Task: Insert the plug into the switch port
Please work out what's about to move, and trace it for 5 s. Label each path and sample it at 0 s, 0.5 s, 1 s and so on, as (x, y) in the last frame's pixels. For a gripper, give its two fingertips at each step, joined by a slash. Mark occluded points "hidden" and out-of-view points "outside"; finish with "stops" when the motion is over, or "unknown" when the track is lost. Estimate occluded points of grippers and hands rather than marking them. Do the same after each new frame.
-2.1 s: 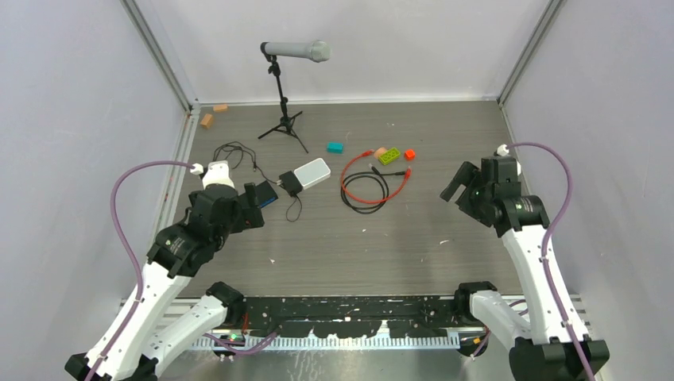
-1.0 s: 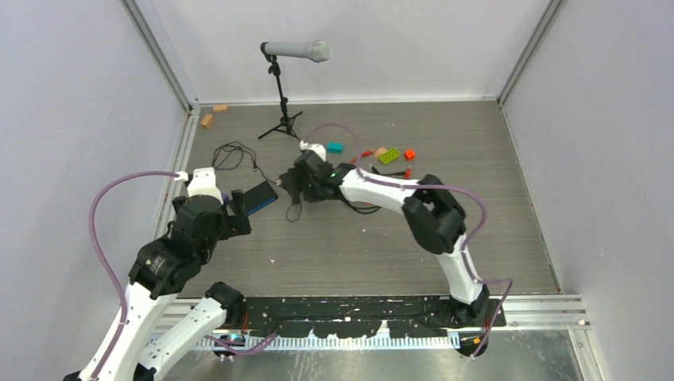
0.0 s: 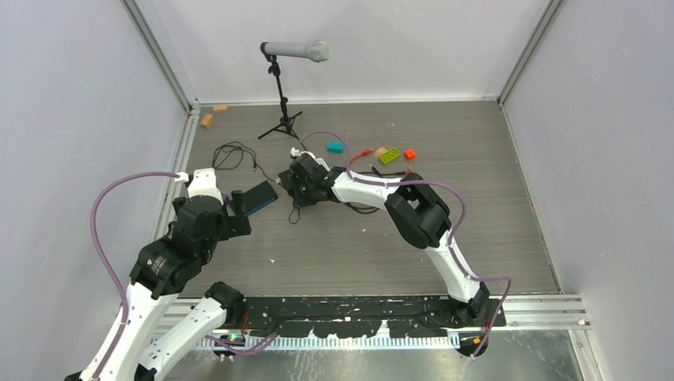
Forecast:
black power adapter: (290, 182) (304, 202) (410, 256) hidden hidden hidden hidden hidden (462, 278) stops
thin black cable with barrel plug: (254, 175) (278, 183) (357, 205) (372, 216) (386, 227) (400, 237) stops
robot's left gripper: (208, 217)/(245, 212) (208, 217)/(245, 212) (209, 217)/(247, 212) (212, 216)/(249, 212) (212, 216)/(249, 212) (212, 217)/(249, 213) (212, 217)/(249, 213) (212, 217)/(249, 213) (224, 211)/(259, 207) (257, 216)/(285, 210) (257, 223)/(285, 216)
robot's right gripper: (295, 206)/(297, 206) (340, 207)/(340, 207) (454, 212)/(454, 212) (419, 209)/(445, 214) (331, 220)/(349, 219) (306, 239)/(324, 236) (309, 236)/(324, 234) (320, 228)/(320, 228) (338, 234)/(338, 234) (342, 239)/(350, 236) (363, 235)/(383, 234)

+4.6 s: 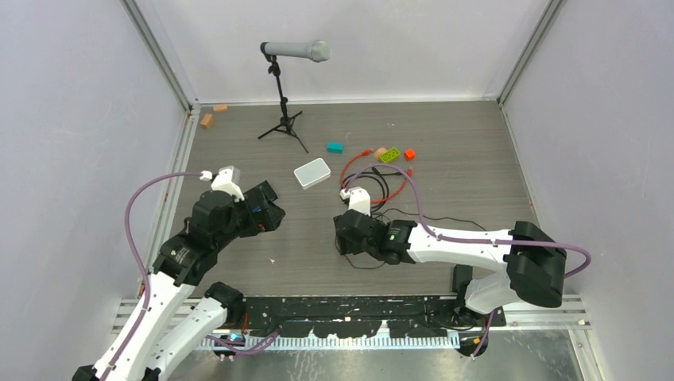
robot's left gripper: (255, 216)/(283, 210) (258, 224)/(286, 217) (270, 228)/(295, 222) (270, 231)/(295, 225) (276, 234)/(299, 226) (291, 243)/(310, 232) (313, 252)/(332, 239) (336, 248)/(348, 239) (342, 250)/(342, 250) (339, 230)/(339, 230) (339, 234)/(340, 235)
robot's right gripper: (340, 241)/(356, 236) (373, 229)/(394, 230) (391, 241)/(413, 244) (392, 240)/(397, 241) (385, 221)/(385, 221) (378, 217)/(378, 217) (377, 221)/(377, 221) (378, 219)/(378, 219) (384, 222)/(390, 224) (385, 212)/(395, 214) (341, 221)/(353, 222)

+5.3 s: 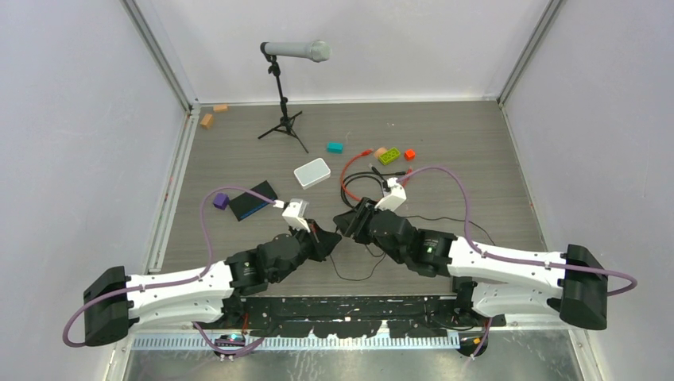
thin black cable with barrel plug: (405, 245) (405, 245) (405, 245) (413, 243) (417, 241) (418, 240) (417, 244) (416, 246) stops
robot's left gripper: (339, 234)/(339, 234) (336, 233)/(337, 233) (329, 234)/(336, 235) (323, 235)/(339, 238) (298, 235)/(316, 237) (290, 231)/(311, 234) (302, 228)/(323, 231) (323, 228)/(342, 231) (335, 229)/(337, 229) (324, 226)/(325, 226) (320, 224)/(321, 224)
robot's right gripper: (336, 219)/(346, 221) (330, 226)/(337, 228) (329, 227)/(329, 227) (348, 219)/(348, 219) (370, 214)/(371, 214) (377, 217)/(377, 217) (353, 239)/(353, 239) (334, 243)/(334, 243) (331, 241)/(331, 240) (333, 246)/(342, 235) (322, 247)/(329, 235)

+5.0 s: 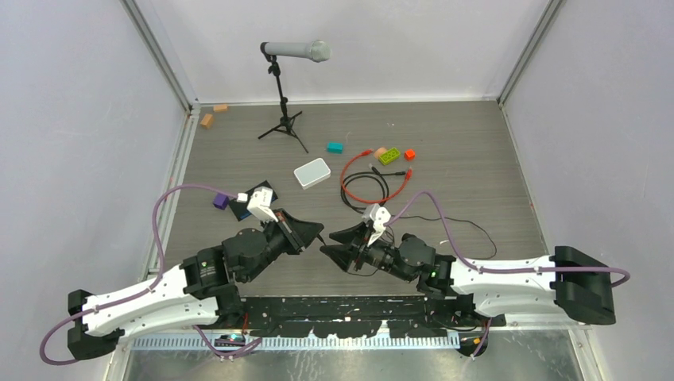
robot's right gripper: (321, 247)/(329, 235) (320, 242)/(327, 232) (323, 238)/(323, 238) (328, 235)/(328, 235) (328, 238)/(329, 237) (323, 239)/(325, 236) (325, 235)/(326, 235) stops

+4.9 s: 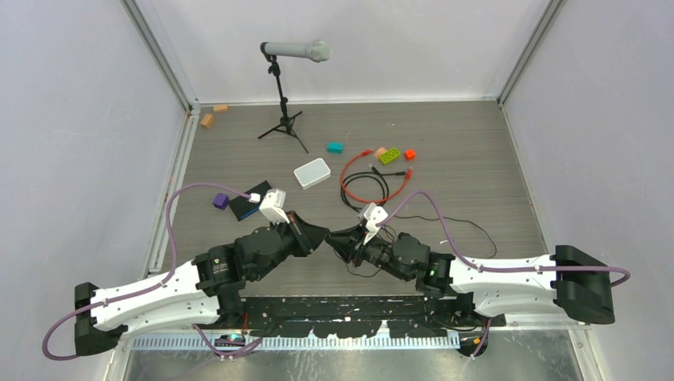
thin black cable with barrel plug: (413, 245) (414, 245) (418, 244) (421, 242) (421, 233) (419, 231) stops
robot's left gripper: (326, 229)/(327, 228) (310, 231)/(333, 229) (295, 219)/(326, 226) (314, 199)/(341, 213) (327, 178)/(354, 189) (333, 172)/(358, 182) (336, 173)/(360, 183) (340, 170)/(364, 180) (343, 167)/(366, 177) (339, 180)/(362, 194) (306, 148)/(335, 156)
robot's right gripper: (327, 237)/(330, 233) (333, 234)/(333, 234) (346, 231)/(346, 231) (356, 224)/(356, 224) (367, 204)/(367, 204) (384, 195)/(384, 195) (405, 190)/(405, 190) (404, 190)/(404, 190) (403, 190)/(403, 190) (401, 192)/(401, 192) (403, 184)/(403, 184)

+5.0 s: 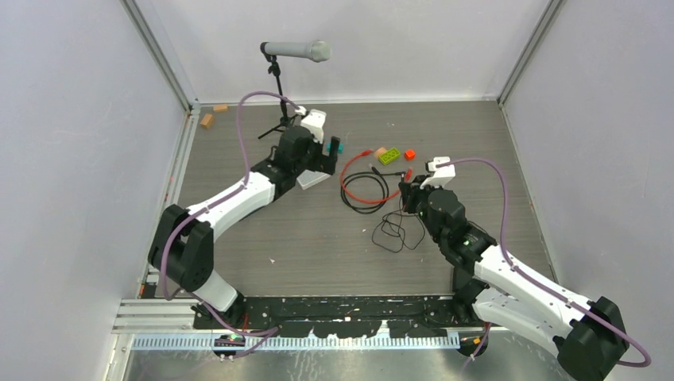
black network switch with blue edge: (254, 200) (254, 200) (254, 200) (254, 200) (256, 203) (264, 210) (274, 212) (280, 214) (298, 228) (317, 250) (326, 263)
thin black cable with barrel plug: (419, 227) (415, 233) (415, 236) (415, 237) stops
robot's left gripper: (307, 148)/(336, 157) (248, 167)/(278, 161) (237, 181)/(266, 172) (232, 193)/(259, 182) (232, 199)/(257, 184) (245, 213)/(268, 196) (263, 210)/(289, 199) (270, 201)/(298, 196) (301, 207)/(321, 212) (336, 232)/(350, 247) (344, 248)/(355, 276)
robot's right gripper: (403, 184)/(403, 184) (403, 199)/(403, 199) (402, 208)/(402, 208) (402, 211)/(402, 211) (405, 213)/(405, 213) (405, 215)/(405, 215) (403, 221)/(403, 221) (402, 223)/(402, 223) (405, 225)/(405, 225) stops

